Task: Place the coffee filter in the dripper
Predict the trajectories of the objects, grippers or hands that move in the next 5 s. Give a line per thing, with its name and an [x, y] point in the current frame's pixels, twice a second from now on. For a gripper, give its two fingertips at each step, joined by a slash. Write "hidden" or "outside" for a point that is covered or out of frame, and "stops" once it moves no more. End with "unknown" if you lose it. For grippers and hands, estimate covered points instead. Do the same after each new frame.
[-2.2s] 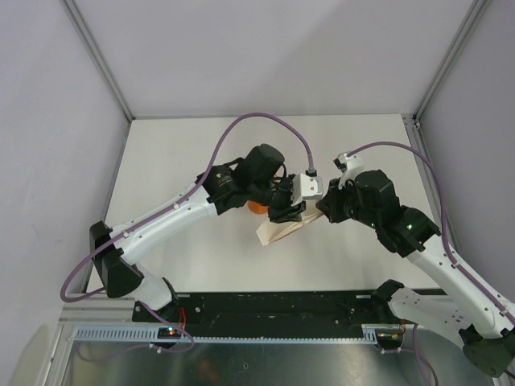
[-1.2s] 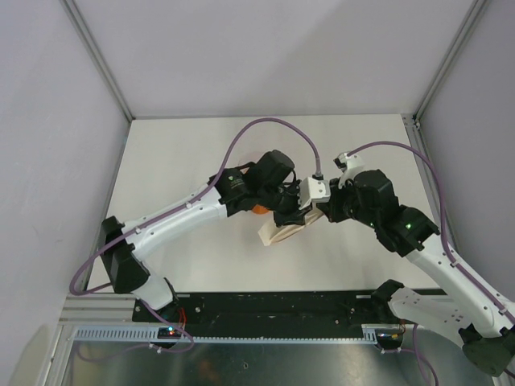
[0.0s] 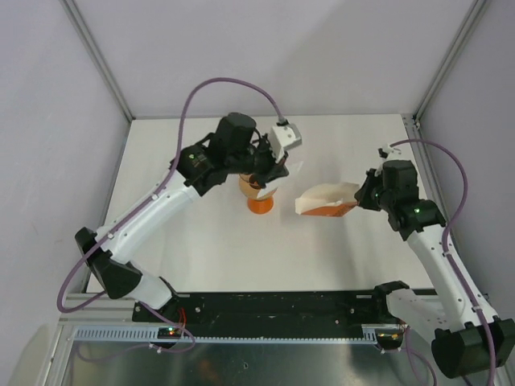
white paper coffee filter: [280, 179] [248, 154] [243, 152] [243, 152] [248, 161] [253, 179] [254, 199] [267, 219] [269, 235] [266, 242] [266, 240]
orange filter pack: [327, 199] [348, 187] [354, 189] stops
robot's left gripper: [289, 174]/[289, 174] [254, 146]/[254, 146] [248, 143]/[248, 143] [248, 143]/[248, 143] [251, 149]/[251, 149] [259, 173]/[259, 173] [260, 195]/[260, 195] [250, 188]/[250, 208] [258, 213]/[256, 225] [266, 219]/[263, 231] [268, 224]/[265, 237]
robot's right gripper: [356, 195]/[356, 195] [375, 184]/[375, 184] [383, 185]/[384, 185] [378, 181]/[387, 184] [378, 156]/[402, 161] [283, 187]/[300, 161] [262, 199]/[263, 195] [278, 223]/[278, 223] [281, 240]/[281, 240] [278, 243]/[278, 243] [276, 238]/[276, 238]

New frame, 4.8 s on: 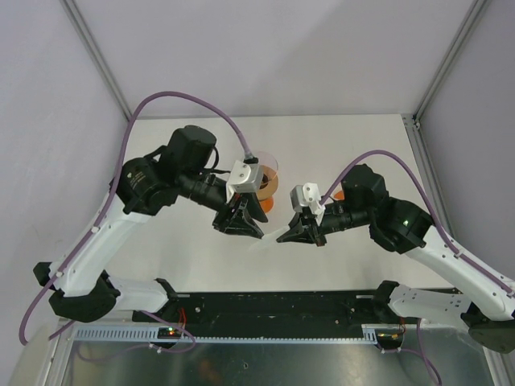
robot's left gripper: [268, 223]/[265, 236] [263, 223]/[260, 235] [259, 220]/[257, 232] [262, 219]/[261, 226] [263, 225]/[263, 225] [265, 224]/[265, 224] [265, 217]/[263, 230] [263, 221]/[263, 225] [264, 223]/[264, 223] [264, 223]/[264, 223] [251, 202]/[252, 220]
robot's right gripper: [276, 239]/[276, 239] [276, 238]/[276, 238] [276, 238]/[276, 238] [277, 237]/[277, 237] [276, 237]/[276, 237] [276, 235]/[276, 235] [278, 234]/[278, 234] [277, 235]/[277, 235] [277, 235]/[277, 235] [274, 223]/[274, 223] [278, 231]/[278, 231]

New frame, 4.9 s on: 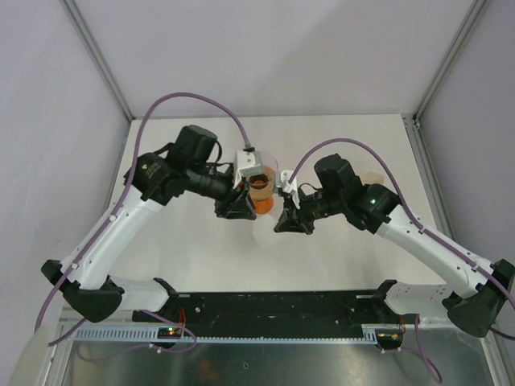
white paper coffee filter: [266, 230] [274, 250] [271, 253] stops
robot's left gripper: [256, 210]/[256, 217] [254, 219]/[250, 240] [261, 238]/[256, 250] [261, 245]/[261, 245] [261, 241]/[261, 242] [260, 242]/[260, 242] [261, 240]/[261, 240] [262, 240]/[262, 240] [264, 243]/[264, 243] [264, 244]/[264, 244] [267, 245]/[267, 245]
robot's right gripper: [275, 229]/[275, 229] [284, 247]/[284, 247] [280, 250]/[280, 250] stops

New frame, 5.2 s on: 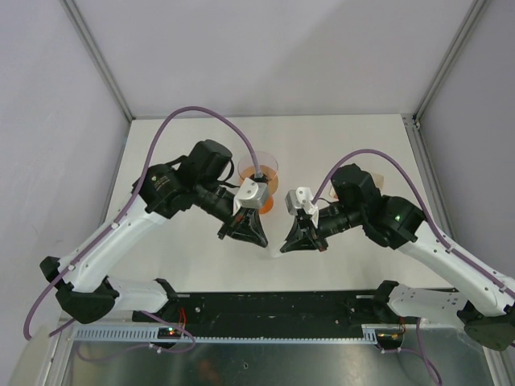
white paper coffee filter: [272, 254] [272, 254] [273, 251] [272, 248] [273, 241] [272, 240] [275, 230] [274, 224] [273, 219] [274, 206] [271, 184]
robot's left gripper: [268, 245]/[268, 245] [267, 246]/[267, 246] [267, 248]/[267, 248] [270, 240]/[270, 240] [271, 242]/[271, 242] [271, 236]/[271, 236] [272, 229]/[272, 233] [269, 210]/[270, 217] [272, 222]/[272, 222] [267, 205]/[267, 205] [262, 183]/[262, 183]
robot's right gripper: [280, 249]/[280, 249] [281, 247]/[281, 247] [281, 242]/[281, 242] [280, 241]/[280, 241] [282, 233]/[282, 233] [280, 232]/[280, 232] [281, 224]/[281, 224] [279, 217]/[279, 217] [278, 213]/[278, 213] [279, 209]/[284, 197] [280, 189]/[296, 178]

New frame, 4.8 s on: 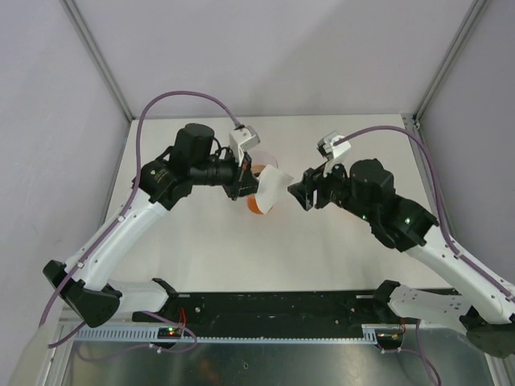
white paper coffee filter: [273, 188] [266, 174] [263, 172] [262, 172] [261, 174] [262, 176] [264, 177] [264, 173] [263, 168] [262, 165] [263, 164]
robot's left gripper: [264, 188]/[264, 188] [262, 179]/[262, 179] [262, 177]/[262, 177] [259, 173]/[259, 173] [257, 171]/[257, 171] [262, 175]/[262, 175] [260, 173]/[260, 173] [254, 164]/[257, 166] [261, 160]/[266, 164] [259, 154]/[259, 154] [243, 146]/[250, 151]
robot's right gripper: [288, 187]/[303, 177] [253, 194]/[264, 186] [261, 180]/[261, 179] [272, 174]/[272, 174] [271, 172]/[271, 172] [265, 169]/[269, 167] [274, 165]/[274, 165] [278, 162]/[278, 162] [275, 156]/[275, 156] stops

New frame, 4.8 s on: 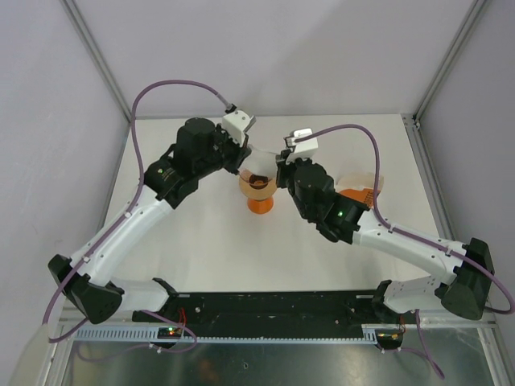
white paper coffee filter: [261, 162] [269, 167] [261, 153] [254, 164] [254, 163] [255, 163] [257, 163] [256, 159] [251, 150] stops
robot's left gripper: [249, 149]/[250, 150] [239, 149]/[254, 163] [215, 137]/[234, 149] [227, 155]/[243, 162] [234, 157]/[242, 160] [235, 157]/[241, 159] [236, 149]/[242, 151] [240, 148]/[246, 151] [243, 151]/[243, 151] [244, 149]/[244, 149] [248, 146]/[248, 146]
robot's right gripper: [278, 156]/[278, 156] [279, 155]/[279, 155] [260, 143]/[260, 143] [260, 165]/[260, 165] [261, 165]/[261, 165] [262, 168]/[262, 168] [263, 167]/[263, 167] [261, 162]/[261, 162] [259, 153]/[259, 153] [258, 149]/[267, 146] [255, 152]/[267, 148]

